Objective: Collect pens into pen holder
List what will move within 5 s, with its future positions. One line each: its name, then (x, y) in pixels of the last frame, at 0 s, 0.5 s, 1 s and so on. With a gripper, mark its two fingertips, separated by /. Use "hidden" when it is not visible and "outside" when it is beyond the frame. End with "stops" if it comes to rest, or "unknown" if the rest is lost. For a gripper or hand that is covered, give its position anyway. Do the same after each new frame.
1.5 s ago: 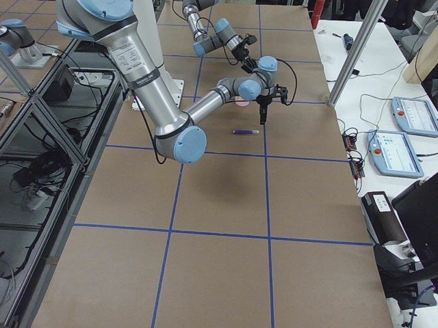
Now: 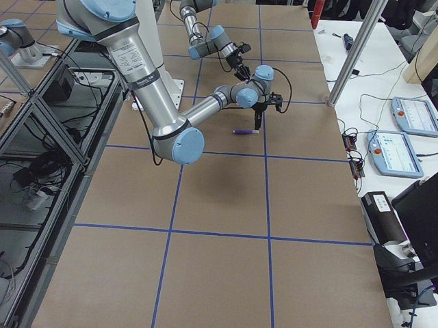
purple pen: (246, 132) (246, 132) (246, 132) (246, 132) (246, 132) (246, 132) (246, 132) (247, 128) (251, 115) (258, 98) (264, 81)
robot's left gripper: (252, 86)/(251, 87) (253, 84)/(249, 87) (255, 80)/(249, 85) (264, 74)/(258, 79) (270, 69)/(265, 74) (271, 68)/(266, 73) (272, 68)/(267, 72) (275, 65)/(270, 69) (277, 58)/(274, 63) (273, 50)/(271, 55) (274, 41)/(273, 46)
robot's right gripper: (257, 117)/(257, 130) (256, 119)/(256, 131) (254, 120)/(254, 133) (253, 123)/(253, 134) (252, 128)/(252, 136) (251, 130)/(251, 137) (250, 131)/(250, 136) (250, 129)/(250, 131) (257, 115)/(257, 118) (270, 95)/(270, 97) (268, 80)/(268, 82)

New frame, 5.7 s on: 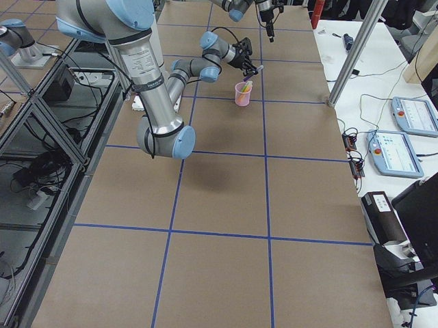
purple pen: (253, 73) (251, 77) (249, 81) (247, 85) (245, 89) (244, 92) (244, 92) hidden (244, 92) stops
robot's left gripper: (273, 40)/(272, 44) (273, 39)/(272, 44) (273, 39)/(272, 44) (273, 40)/(272, 45) (273, 40)/(272, 45) (275, 36)/(274, 41) (279, 19)/(276, 25) (277, 6)/(273, 13) outside/(263, 4) outside/(255, 4) outside/(252, 4)
robot's right gripper: (257, 71)/(257, 74) (258, 76)/(258, 78) (253, 78)/(254, 81) (250, 82)/(251, 84) (248, 78)/(251, 86) (247, 69)/(251, 81) (258, 78)/(264, 90) (266, 112)/(275, 124) (259, 144)/(267, 160) (250, 167)/(255, 185) (245, 181)/(249, 202)

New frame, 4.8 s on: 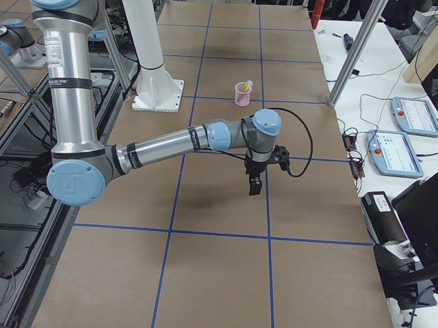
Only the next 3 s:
robot's right gripper: (248, 175)/(252, 194) (242, 187)/(244, 209) (238, 195)/(239, 219) (231, 202)/(232, 227) (234, 203)/(236, 228) stops

